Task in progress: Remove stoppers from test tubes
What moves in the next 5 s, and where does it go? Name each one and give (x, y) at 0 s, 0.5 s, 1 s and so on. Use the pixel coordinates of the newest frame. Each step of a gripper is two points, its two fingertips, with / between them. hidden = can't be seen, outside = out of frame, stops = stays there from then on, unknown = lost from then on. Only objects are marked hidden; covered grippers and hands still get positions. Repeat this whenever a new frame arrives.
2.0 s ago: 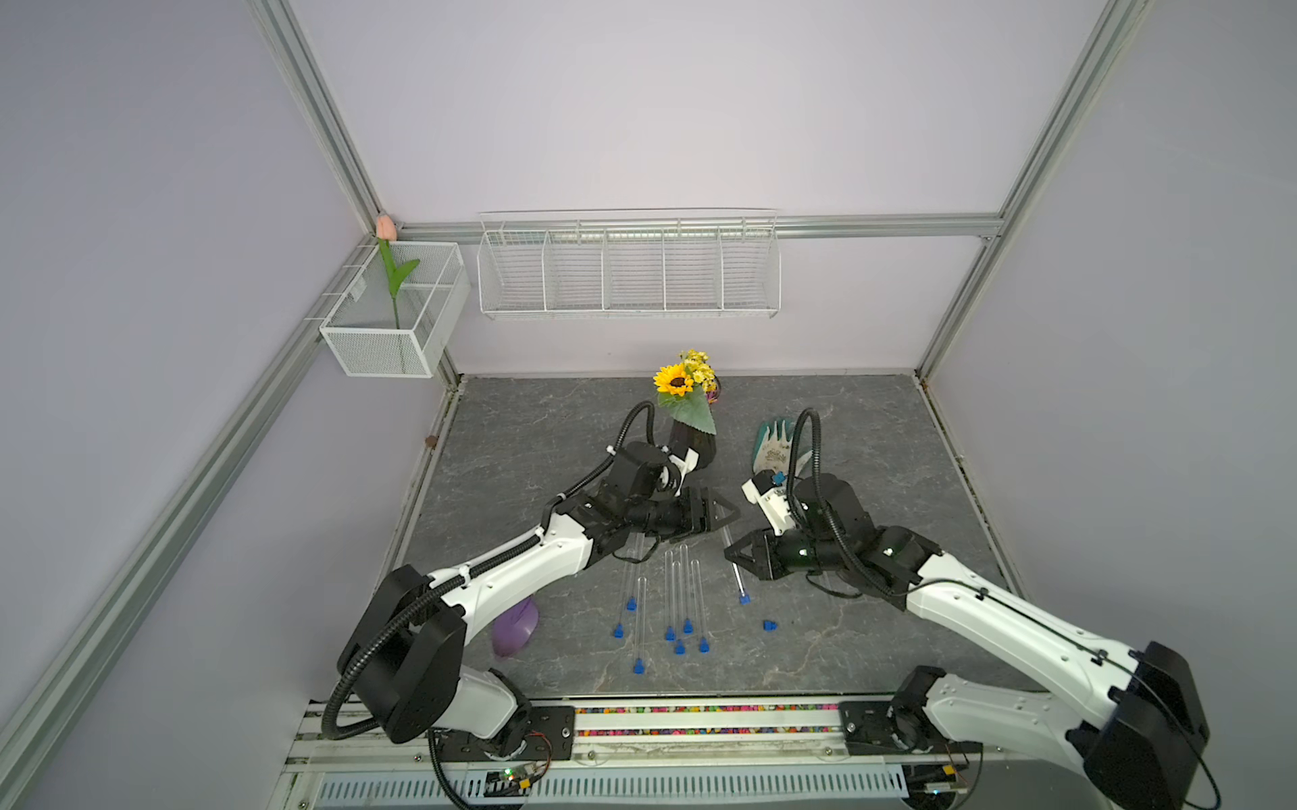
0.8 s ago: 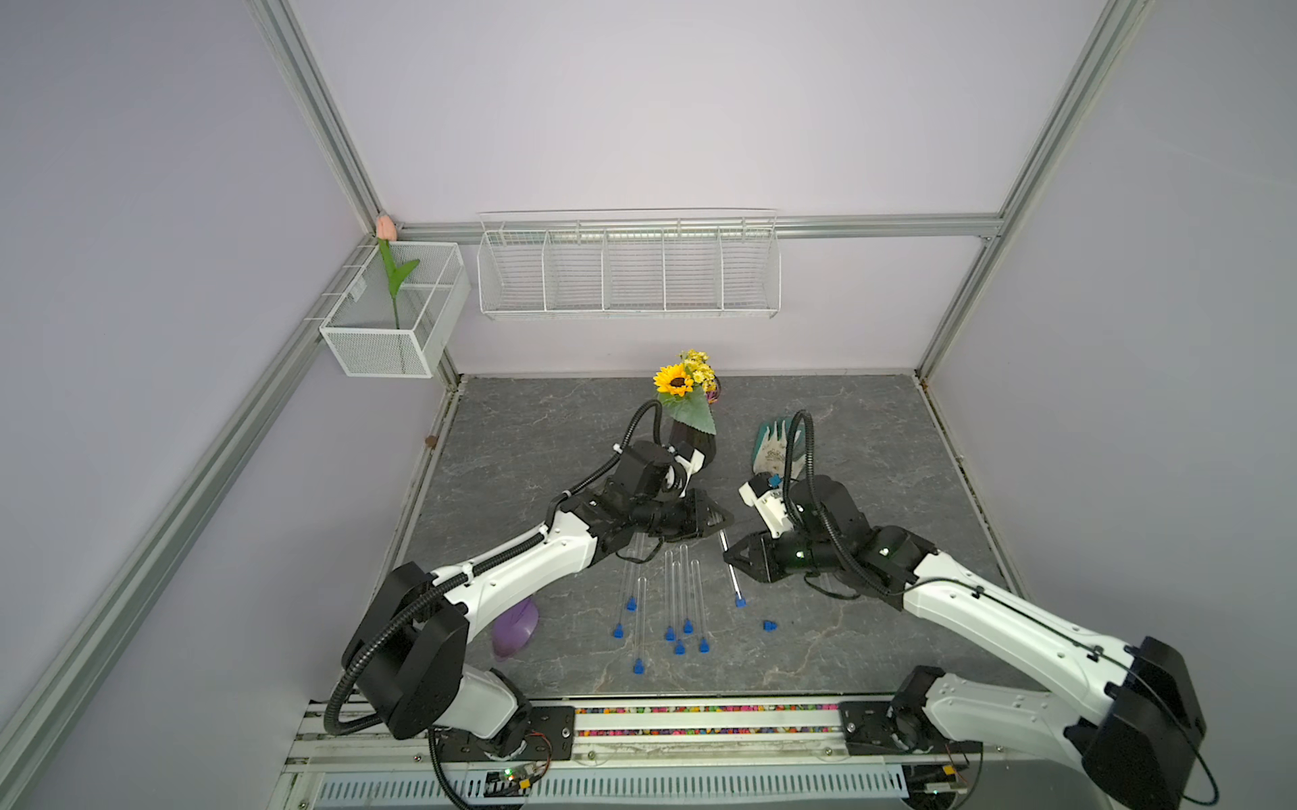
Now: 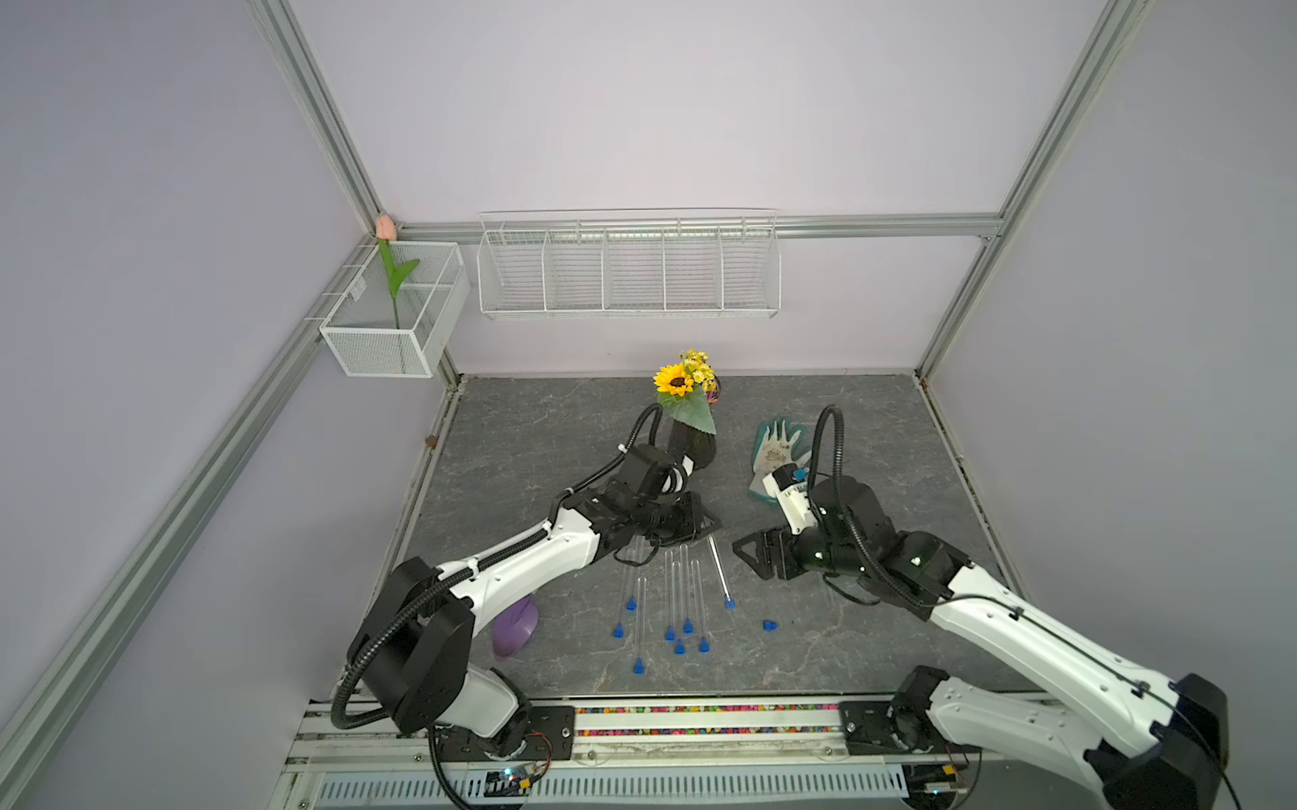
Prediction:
clear test tube: (717, 561) (713, 543) (713, 507) (702, 487) (701, 488) (701, 488) (701, 488) (699, 487) (681, 477) (663, 466) (667, 488)
blue stopper: (730, 605) (732, 583) (737, 541) (734, 520) (734, 520) (732, 520) (732, 520) (732, 521) (735, 523) (739, 526) (743, 536)
left gripper: (715, 520)/(715, 526) (709, 504)/(707, 510) (698, 470)/(696, 478) (682, 455)/(680, 463) (683, 455)/(681, 464) (683, 456)/(681, 464) (683, 456)/(681, 464) (680, 455)/(678, 463) (661, 449)/(659, 457) (642, 443)/(640, 451) (648, 464)/(645, 472)
right gripper: (734, 541)/(736, 555) (752, 541)/(758, 557) (748, 539)/(752, 553) (738, 529)/(737, 543) (734, 519)/(730, 533) (730, 517)/(726, 527) (730, 516)/(726, 524) (730, 517)/(728, 525) (734, 520)/(731, 528) (739, 524)/(735, 532) (744, 533)/(741, 541)

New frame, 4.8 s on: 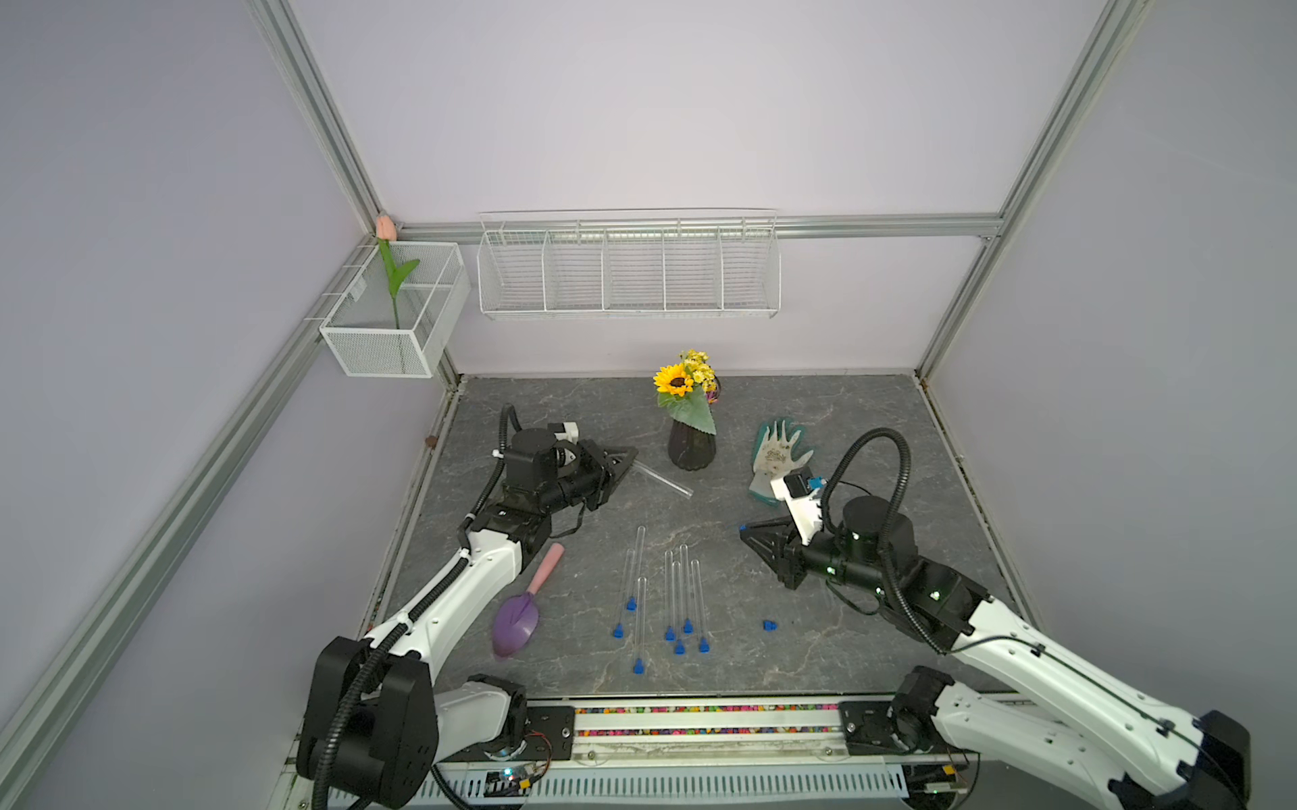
clear test tube: (657, 474) (688, 515) (719, 557) (736, 574) (742, 577) (746, 578) (749, 581) (757, 587) (764, 594) stops
blue stopper: (742, 529) (744, 550) (747, 571) (749, 581) (751, 585) (761, 590) (774, 596) (791, 596) (809, 597) stops
left gripper: (634, 452)/(632, 460) (674, 489)/(670, 496) (714, 526)/(708, 532) (733, 543)/(727, 549) (739, 546)/(732, 552) (743, 546)/(735, 553) (745, 545)/(735, 553) (741, 546)/(732, 554) (737, 547)/(728, 555) (726, 553)/(721, 564) (709, 551)/(704, 568)
right gripper: (744, 526)/(740, 535) (745, 546)/(743, 554) (745, 565)/(746, 573) (746, 575)/(748, 583) (748, 578)/(750, 587) (746, 576)/(749, 587) (745, 572)/(749, 587) (749, 567)/(755, 583) (753, 562)/(761, 580) (757, 549)/(765, 567) (760, 538)/(768, 556)

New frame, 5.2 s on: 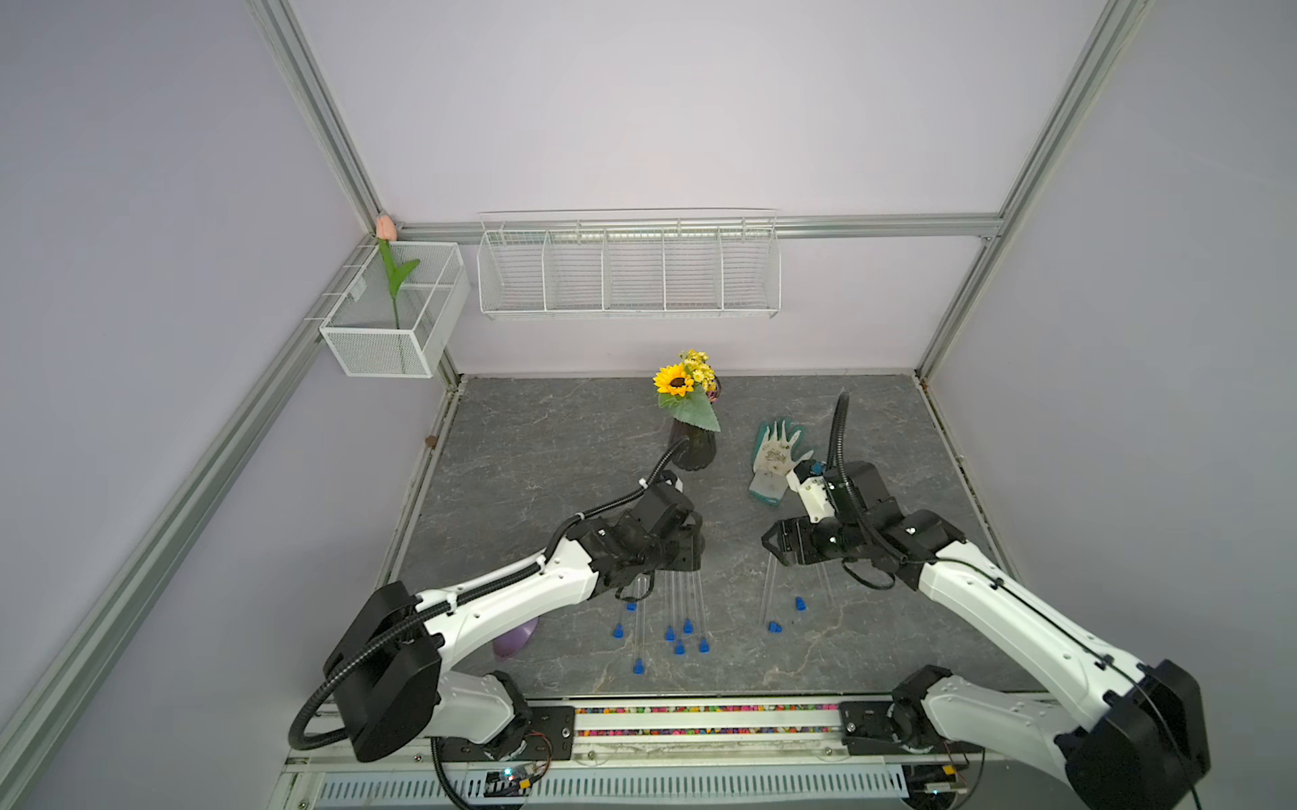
clear test tube: (701, 603) (701, 603) (701, 603) (701, 603) (701, 603) (701, 603) (703, 603) (711, 602) (717, 599) (719, 583) (730, 565)
blue stopper: (703, 646) (703, 646) (703, 646) (703, 646) (703, 646) (703, 646) (709, 645) (727, 642) (742, 636) (740, 622) (748, 610)
left gripper: (701, 547)/(695, 567) (657, 537)/(653, 573) (637, 540)/(636, 576) (618, 543)/(620, 579) (618, 547)/(621, 583) (618, 551)/(622, 587) (617, 552)/(621, 589) (616, 553)/(620, 589) (618, 553)/(622, 589) (636, 551)/(641, 585) (671, 543)/(667, 573)
right gripper: (762, 535)/(770, 553) (752, 529)/(762, 547) (719, 551)/(731, 574) (687, 573)/(699, 601) (687, 576)/(700, 604) (687, 579)/(701, 607) (694, 594)/(706, 609) (703, 602)/(713, 610) (707, 603)/(717, 607) (715, 587)/(722, 595) (723, 561)/(730, 571)

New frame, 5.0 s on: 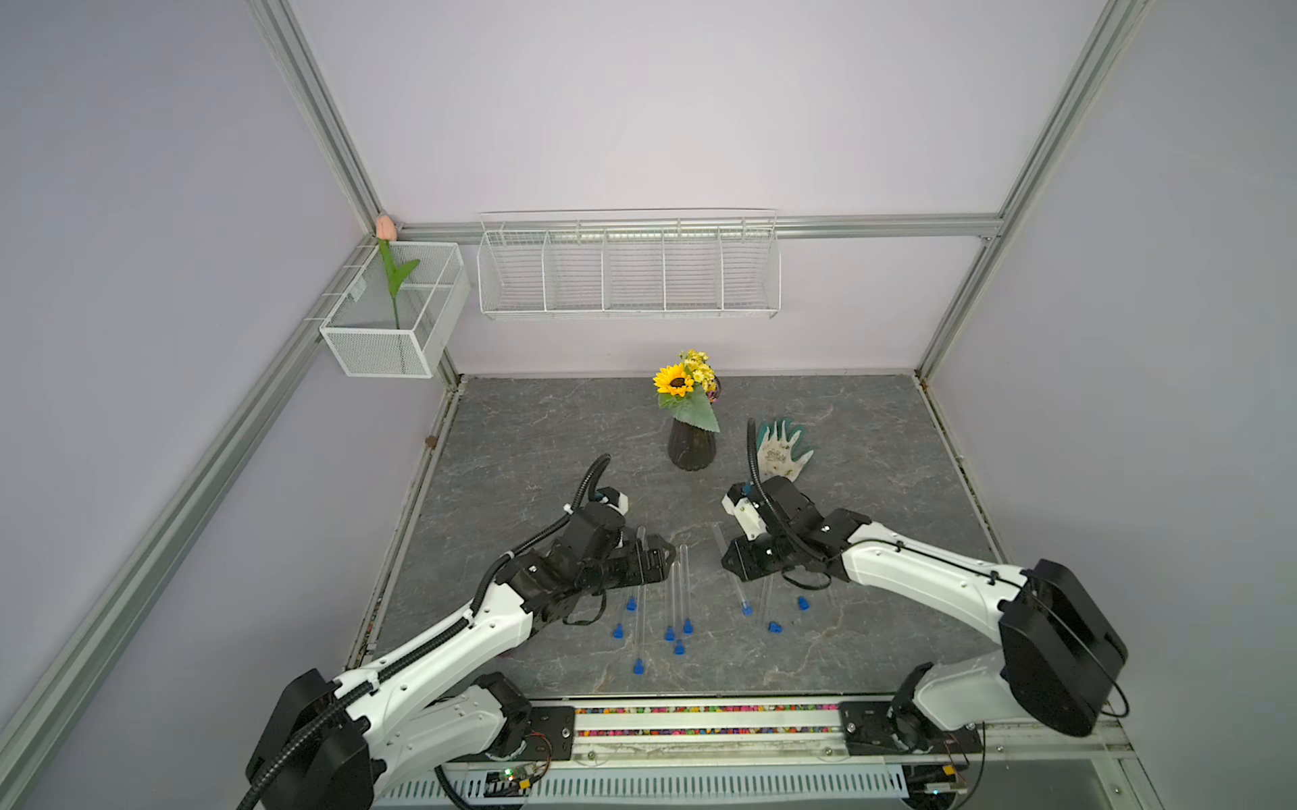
clear test tube: (730, 565) (738, 555) (738, 549) (732, 555) (729, 556) (726, 557) (720, 557) (715, 557) (707, 551) (697, 524) (687, 510)
blue stopper: (748, 610) (752, 603) (750, 599) (744, 607) (741, 609) (738, 610) (732, 608) (726, 606) (719, 596) (719, 563) (716, 540)
left gripper: (671, 543)/(667, 573) (697, 539)/(695, 555) (711, 526)/(711, 541) (723, 520)/(723, 535) (725, 514)/(725, 528) (726, 508)/(726, 520) (720, 511)/(720, 520) (715, 513)/(715, 520) (703, 507)/(703, 513) (681, 483)/(680, 491) (665, 475)/(664, 483)
right gripper: (723, 561)/(730, 571) (730, 549)/(732, 557) (732, 543)/(732, 551) (723, 549)/(726, 557) (719, 549)/(721, 557) (715, 549)/(717, 557) (714, 545)/(715, 554) (712, 540)/(712, 552) (734, 530)/(736, 543) (745, 531)/(747, 546) (734, 528)/(735, 542)

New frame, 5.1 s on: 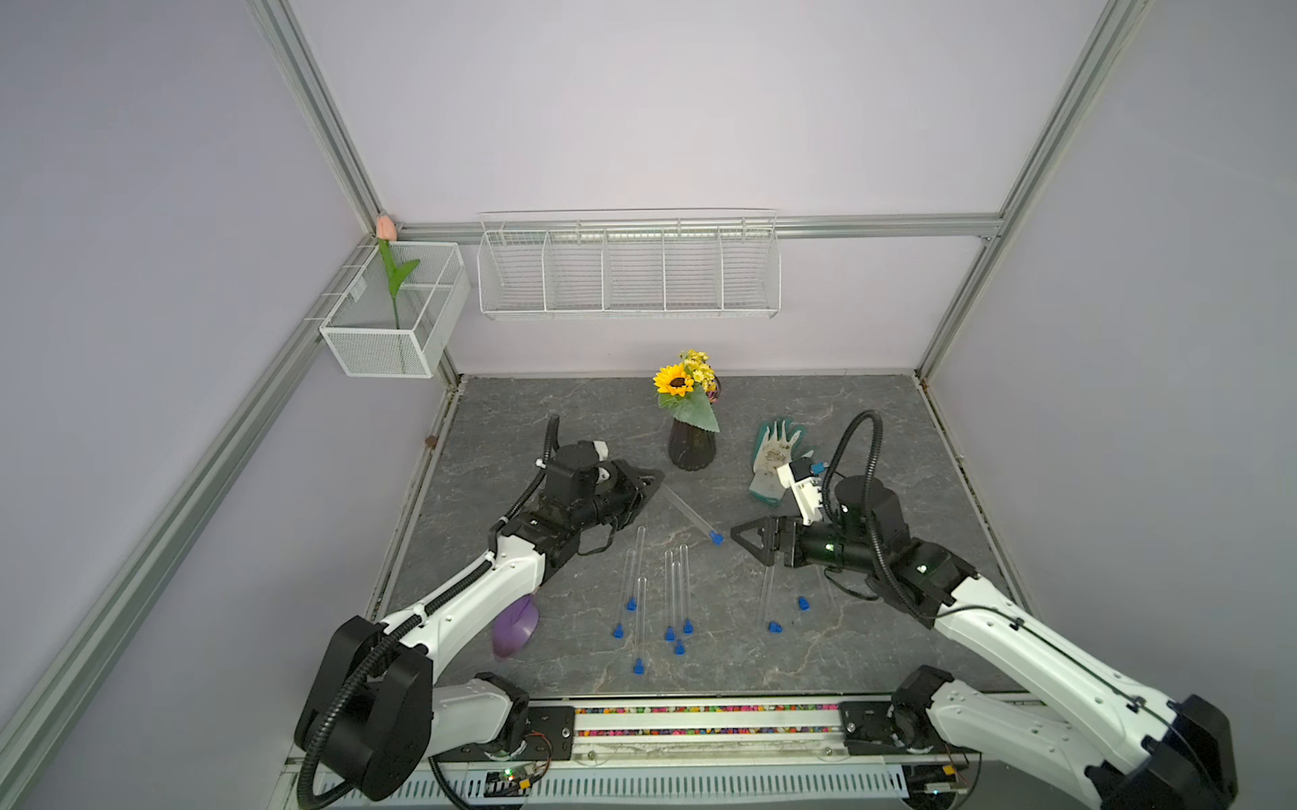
clear test tube: (685, 508) (687, 506) (687, 506) (687, 506) (683, 508) (680, 509) (674, 509) (660, 500) (646, 492) (655, 505) (661, 512)
blue stopper: (715, 537) (719, 535) (719, 533) (719, 533) (717, 533) (714, 533) (709, 531) (696, 520) (683, 510) (689, 525) (693, 535)
left gripper: (663, 474)/(661, 482) (665, 472)/(663, 480) (665, 472)/(663, 480) (665, 472)/(663, 480) (662, 476)/(659, 484) (659, 481)/(655, 489) (653, 483)/(649, 491) (637, 477)/(634, 485) (620, 472)/(618, 480) (630, 479)/(627, 488) (636, 484)/(632, 492)
right gripper: (732, 526)/(732, 541) (719, 520)/(722, 533) (715, 524)/(717, 535) (713, 529)/(715, 535) (711, 529)/(713, 536) (709, 530)/(710, 537) (708, 533)/(708, 541) (712, 543)/(712, 552) (715, 553)/(715, 563) (700, 541)/(699, 553) (690, 535)/(688, 546)

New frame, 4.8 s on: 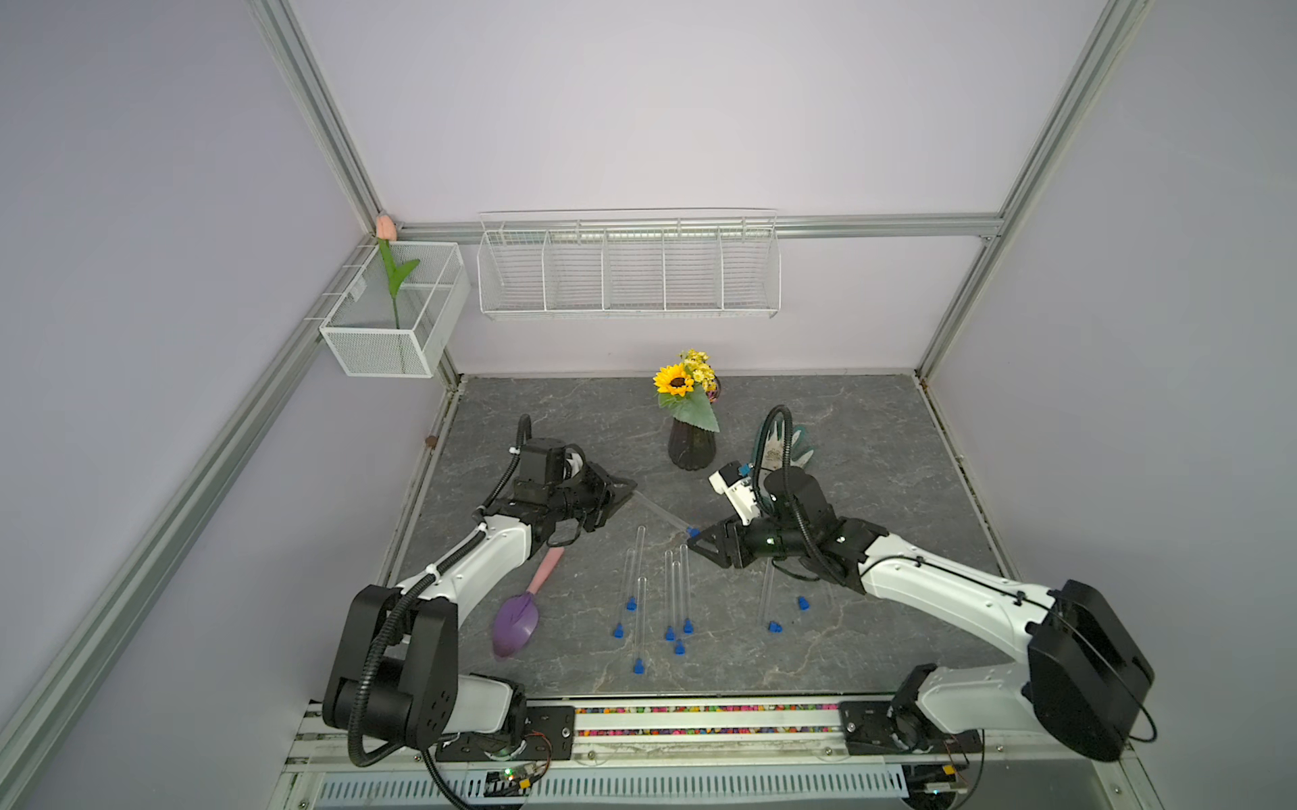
clear test tube: (661, 512) (661, 512) (661, 512) (658, 512) (645, 503) (644, 507) (676, 537) (709, 567) (719, 575) stops
blue stopper: (693, 535) (693, 535) (693, 535) (690, 538) (692, 544) (705, 553) (733, 566) hidden hidden hidden hidden
left gripper: (636, 484)/(632, 492) (636, 484)/(632, 492) (636, 484)/(632, 492) (636, 484)/(632, 492) (623, 477)/(619, 486) (621, 478)/(617, 486) (663, 502)/(657, 509) (707, 531)/(701, 537) (719, 539)/(713, 545) stops
right gripper: (691, 535)/(689, 547) (688, 535)/(688, 544) (687, 535)/(687, 543) (686, 536)/(684, 544) (690, 543)/(688, 551) (704, 553)/(701, 561) (730, 563)/(731, 572) (744, 573)/(748, 581) (734, 577)/(738, 585) stops

